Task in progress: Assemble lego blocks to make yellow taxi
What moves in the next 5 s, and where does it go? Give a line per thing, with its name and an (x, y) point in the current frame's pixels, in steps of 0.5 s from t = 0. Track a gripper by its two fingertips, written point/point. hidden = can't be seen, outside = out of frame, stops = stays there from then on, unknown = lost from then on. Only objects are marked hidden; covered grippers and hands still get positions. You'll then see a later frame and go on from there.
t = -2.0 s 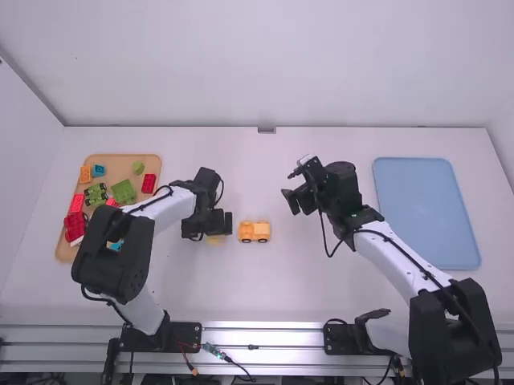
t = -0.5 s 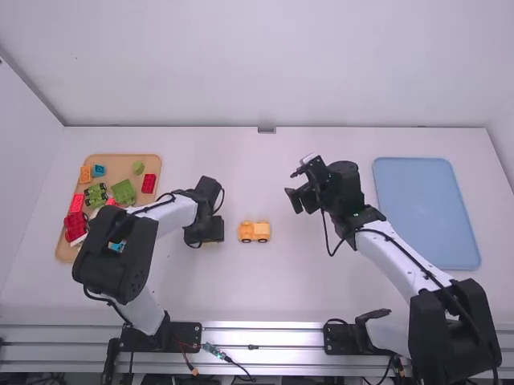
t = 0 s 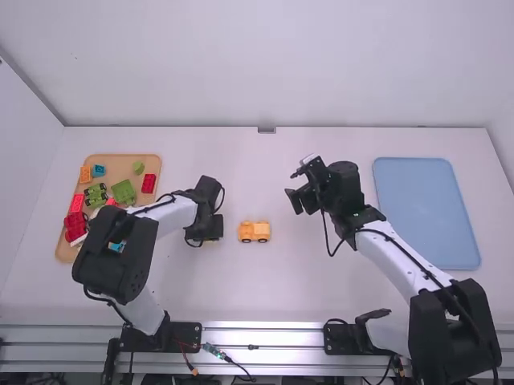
robot's left gripper: (208, 236)/(216, 236) (209, 236)/(217, 232) (215, 239)/(220, 231) (219, 249)/(223, 221) (210, 251)/(220, 221) (195, 204)/(225, 189) (205, 176)/(232, 189) (193, 186)/(215, 208) (208, 206)/(216, 237) (217, 215)/(216, 246) (218, 209)/(217, 240)
robot's right gripper: (286, 190)/(314, 172) (286, 190)/(313, 172) (286, 190)/(313, 172) (286, 190)/(313, 172) (286, 190)/(313, 172) (286, 189)/(313, 170) (287, 204)/(306, 178) (287, 217)/(298, 184) (279, 224)/(285, 190) (269, 233)/(271, 201) (262, 242)/(264, 212)

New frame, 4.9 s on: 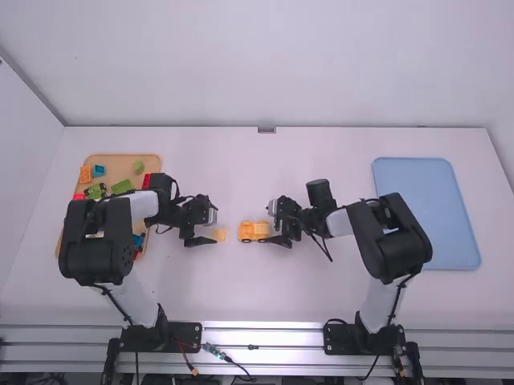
robot's left gripper: (218, 211)/(216, 241) (218, 208)/(217, 239) (218, 213)/(217, 243) (220, 215)/(218, 246) (220, 216)/(218, 247) (221, 216)/(219, 247) (220, 218)/(218, 245) (221, 218)/(220, 245) (222, 223)/(221, 244) stops
robot's right gripper: (264, 239)/(266, 210) (255, 241)/(257, 211) (258, 249)/(261, 220) (254, 245)/(257, 216) (254, 249)/(257, 222) (253, 240)/(255, 221) stops

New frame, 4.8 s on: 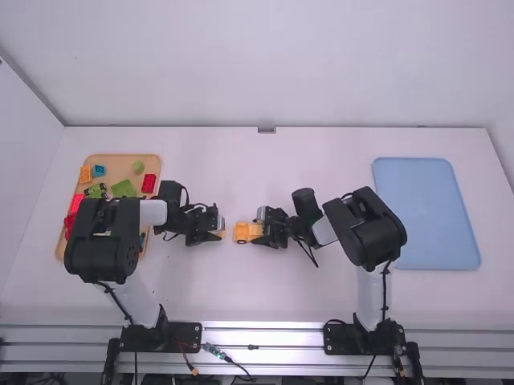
robot's left gripper: (221, 228)/(221, 238) (224, 223)/(225, 233) (228, 213)/(228, 237) (226, 214)/(227, 242) (226, 224)/(227, 239) (221, 222)/(223, 243) (226, 221)/(227, 242) (226, 218)/(228, 238) (224, 220)/(227, 240) stops

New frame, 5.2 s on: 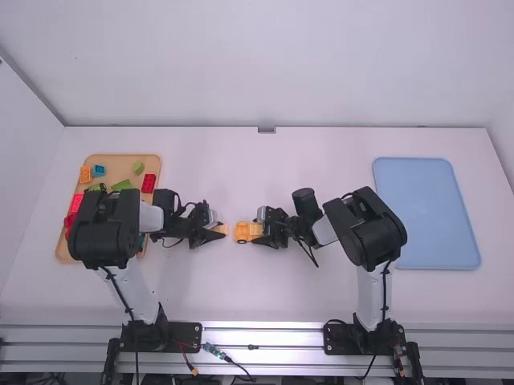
small yellow brick: (220, 230) (219, 229) (230, 225) (239, 225) (241, 227) (243, 228) stops
robot's left gripper: (224, 226)/(225, 235) (224, 226)/(224, 234) (236, 218)/(235, 227) (245, 219)/(244, 227) (246, 222)/(246, 230) stops

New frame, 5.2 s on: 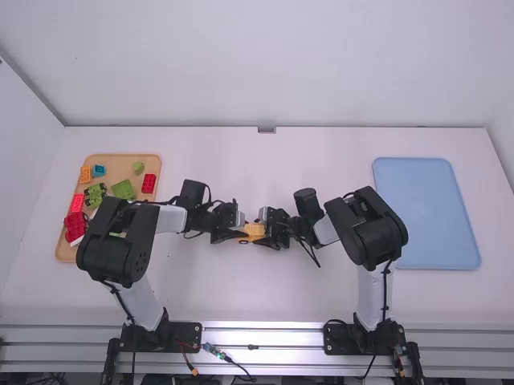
robot's left gripper: (248, 225)/(248, 234) (248, 225)/(248, 234) (249, 222)/(248, 242) (247, 219)/(245, 249) (246, 221)/(246, 221) (248, 225)/(248, 225) (253, 230)/(253, 230) (253, 227)/(253, 227) (252, 227)/(252, 227) (251, 228)/(251, 228) (233, 181)/(234, 183)

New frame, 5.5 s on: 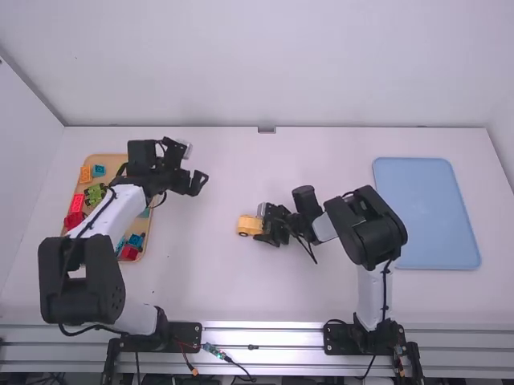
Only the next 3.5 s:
robot's left gripper: (180, 167)/(206, 177) (139, 167)/(169, 165) (79, 173)/(112, 160) (61, 173)/(91, 160) (62, 174)/(92, 165) (53, 184)/(83, 173) (69, 180)/(93, 173) (81, 176)/(100, 172)
robot's right gripper: (254, 237)/(257, 216) (261, 237)/(268, 209) (275, 216)/(289, 188) stops

